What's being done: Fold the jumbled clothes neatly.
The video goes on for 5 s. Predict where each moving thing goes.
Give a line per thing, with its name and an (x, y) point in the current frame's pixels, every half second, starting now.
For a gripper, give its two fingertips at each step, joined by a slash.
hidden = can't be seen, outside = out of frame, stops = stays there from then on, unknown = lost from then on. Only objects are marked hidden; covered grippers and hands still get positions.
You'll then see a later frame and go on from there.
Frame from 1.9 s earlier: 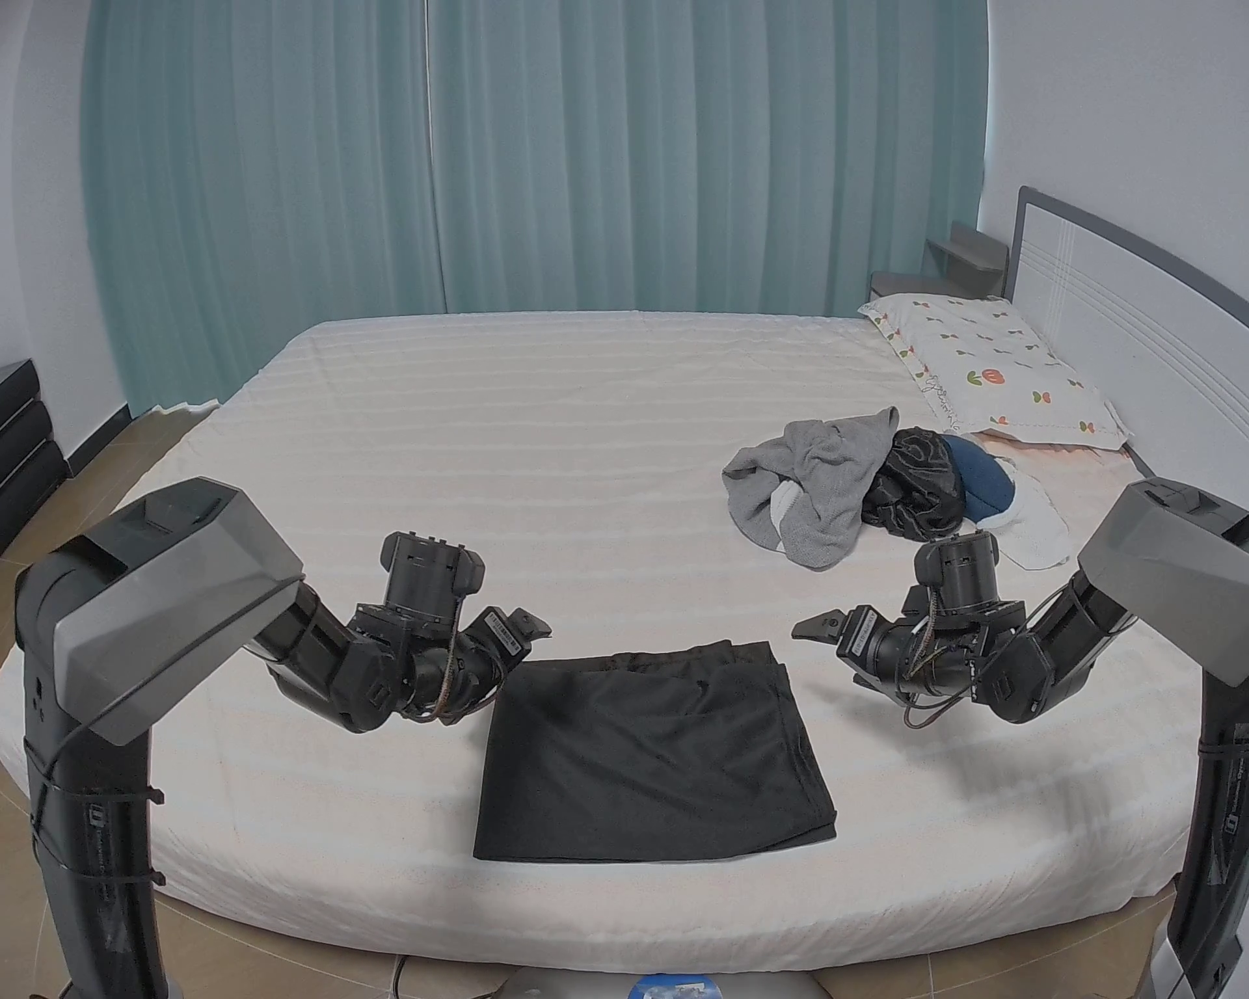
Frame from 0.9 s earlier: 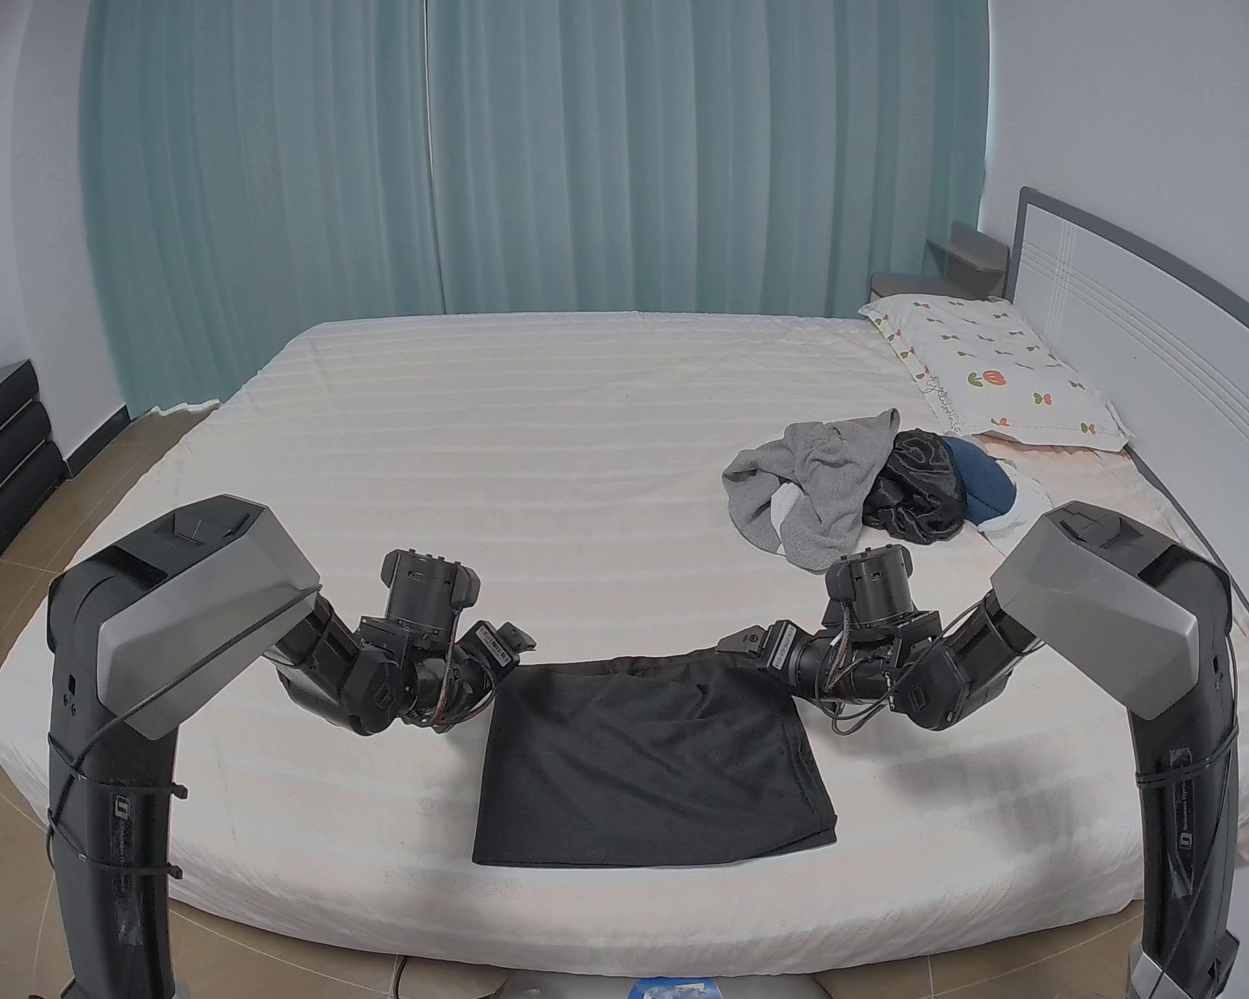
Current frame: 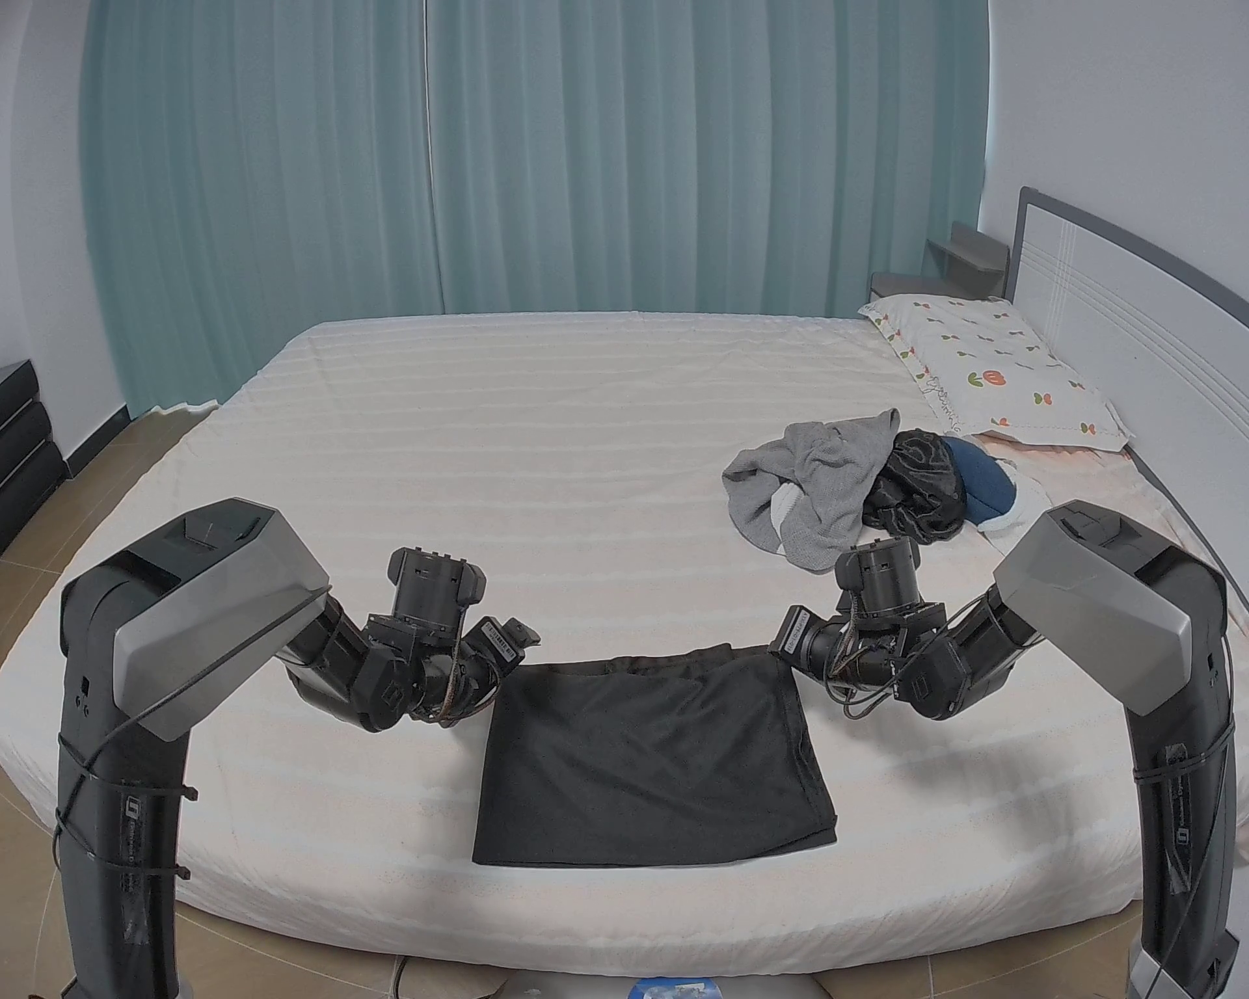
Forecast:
robot's left gripper: (474, 697)/(534, 641) (479, 694)/(534, 643) (503, 672)/(506, 669) (489, 676)/(492, 672) (488, 672)/(491, 668) (459, 701)/(516, 644) (446, 715)/(502, 654) stops
robot's right gripper: (776, 636)/(779, 638) (787, 629)/(790, 631) (788, 627)/(791, 629) (790, 627)/(793, 629) (783, 631)/(786, 633) (764, 626)/(826, 665) (790, 705)/(854, 728) (772, 758)/(832, 764) (826, 786)/(830, 786) (814, 793)/(850, 791) (781, 676)/(846, 694)

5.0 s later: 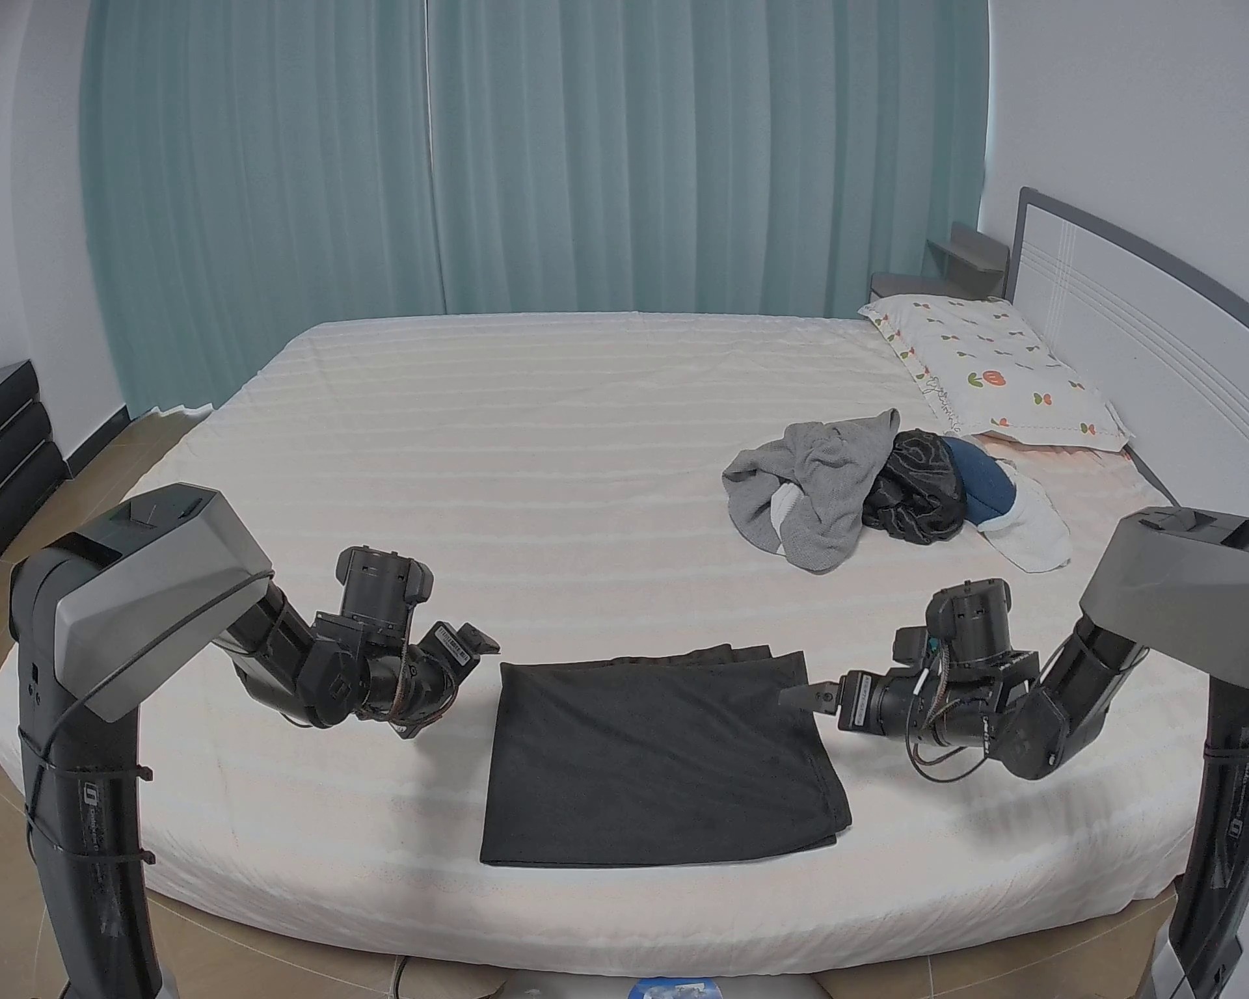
robot's left gripper: (439, 713)/(495, 650) (440, 713)/(496, 651) (440, 712)/(496, 650) (441, 713)/(498, 652) (441, 714)/(498, 653) (441, 718)/(498, 657) (462, 744)/(529, 699) (488, 764)/(564, 735) (528, 750)/(537, 747) (523, 750)/(529, 748) (518, 744)/(523, 741)
robot's right gripper: (781, 676)/(846, 694) (753, 633)/(815, 659) (780, 643)/(787, 645) (792, 636)/(795, 637) (792, 637)/(796, 639) (775, 607)/(834, 644) (851, 633)/(899, 680) (880, 653)/(915, 712) (880, 655)/(916, 714) stops

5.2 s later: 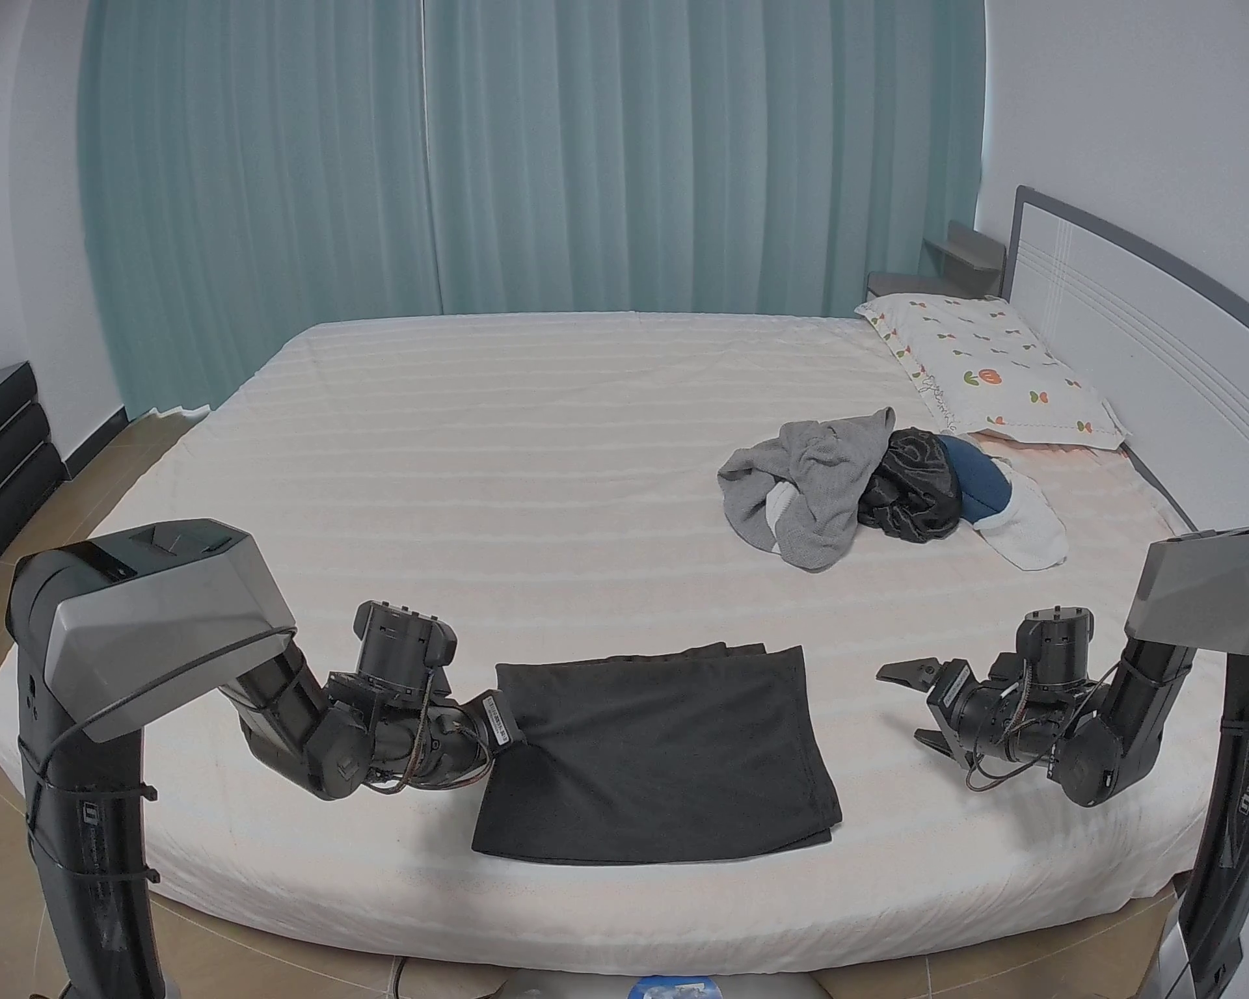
robot's left gripper: (513, 740)/(518, 737) (506, 733)/(511, 730) (500, 728)/(505, 725) (494, 726)/(499, 723) (491, 729)/(496, 726) (487, 746)/(506, 733) (466, 756)/(532, 704) (434, 719)/(500, 661) (305, 619)/(367, 539) (79, 574)/(127, 502) outside
robot's right gripper: (883, 665)/(918, 724) (882, 668)/(917, 727) (882, 668)/(917, 727) (881, 669)/(917, 728) (882, 670)/(917, 729) (882, 670)/(917, 729) (875, 677)/(911, 735) (845, 694)/(890, 746) (929, 656)/(985, 691) (1085, 661)/(1136, 669) (1163, 804)/(1218, 764)

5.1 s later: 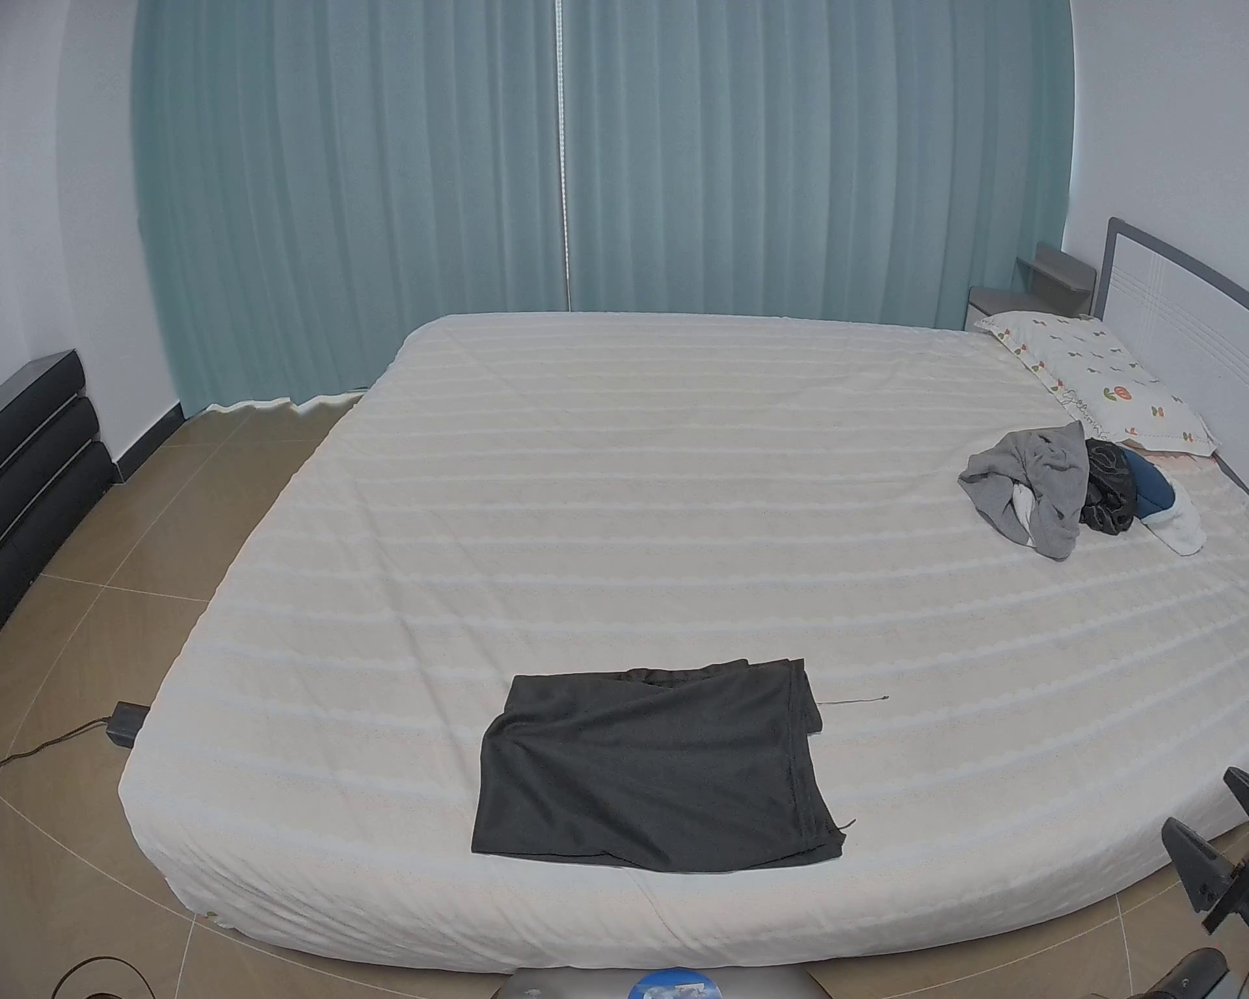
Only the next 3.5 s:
robot's left gripper: outside outside outside/(62, 809) (24, 813)/(109, 848) (57, 830)/(143, 875) stops
robot's right gripper: (1184, 812)/(1241, 765) (1215, 794)/outside (1191, 809)/outside (1183, 818)/(1247, 779) (1164, 843)/(1219, 795) (1165, 849)/(1233, 791) stops

